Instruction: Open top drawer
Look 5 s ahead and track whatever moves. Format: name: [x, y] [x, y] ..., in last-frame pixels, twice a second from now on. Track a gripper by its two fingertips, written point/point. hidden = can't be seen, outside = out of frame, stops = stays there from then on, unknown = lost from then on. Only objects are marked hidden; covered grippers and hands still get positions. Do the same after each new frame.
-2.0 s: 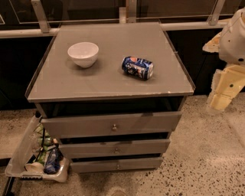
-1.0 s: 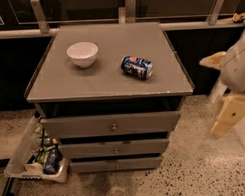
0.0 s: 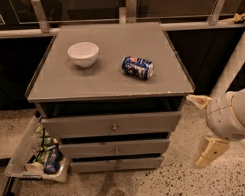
robot gripper: [187, 97]/[196, 167] [181, 100]/[187, 165] [172, 104]/[176, 163] [171, 104]/[174, 162] [166, 104]/[166, 158] [161, 103]/[160, 154] [160, 101]/[157, 150] [156, 100]/[154, 145] [154, 101]/[153, 144] [152, 102]/[151, 143] [150, 105]/[149, 139]

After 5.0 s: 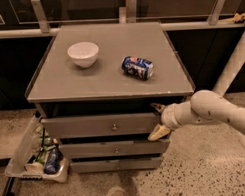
grey wooden top drawer: [112, 119] [112, 120] [112, 121] [111, 122] [111, 122] [111, 122] [111, 122] [112, 123] stops
robot gripper: [150, 105]/[149, 139] [148, 108]/[146, 129] [145, 113]/[145, 124] [146, 115]/[146, 124] [146, 116]/[147, 123] [146, 116]/[147, 126] [147, 116]/[147, 136] [148, 116]/[149, 133] [150, 116]/[150, 131] [151, 116]/[151, 130] [151, 118]/[151, 129]

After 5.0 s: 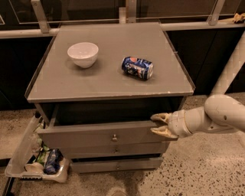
grey wooden top drawer: [112, 124] [112, 125] [112, 125] [112, 125] [112, 125] [112, 125] [112, 125] [112, 127] [112, 130] stops
robot gripper: [151, 118]/[151, 129] [149, 121]/[150, 130] [149, 122]/[150, 130] [149, 122]/[149, 136] [151, 116]/[152, 149] [154, 111]/[153, 155] [153, 113]/[150, 152] [151, 122]/[150, 142] [149, 128]/[149, 141] [149, 131]/[149, 144] [149, 131]/[149, 144]

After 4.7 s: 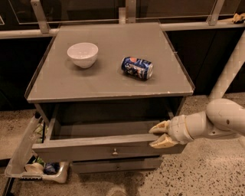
robot gripper: [149, 131]/[149, 144] [149, 131]/[149, 144] [148, 126]/[148, 148] [154, 129]/[157, 170] [157, 133]/[159, 171] [159, 137]/[158, 163] [165, 167]/[164, 178] [168, 190]/[169, 192] [163, 176]/[163, 180] [149, 144]/[151, 158] [149, 129]/[157, 174]

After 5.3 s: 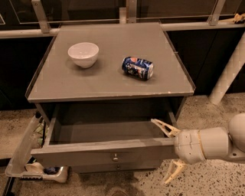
grey wooden top drawer: [112, 134] [112, 134] [112, 134] [112, 134] [112, 134] [112, 135] [112, 137] [112, 138] stops
robot gripper: [151, 120]/[163, 183] [153, 118]/[161, 174] [158, 116]/[162, 170] [157, 118]/[161, 171] [154, 123]/[161, 175] [150, 132]/[153, 167] [149, 139]/[150, 157] [150, 143]/[150, 159] [150, 143]/[150, 159] [150, 143]/[150, 159] [149, 144]/[152, 168]

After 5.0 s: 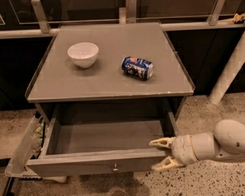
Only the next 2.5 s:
grey wooden top drawer: [112, 140] [112, 141] [112, 144] stops
robot gripper: [149, 144]/[152, 168] [152, 138]/[157, 176] [153, 152]/[154, 170] [155, 147]/[160, 179] [156, 142]/[166, 189] [157, 138]/[170, 194]

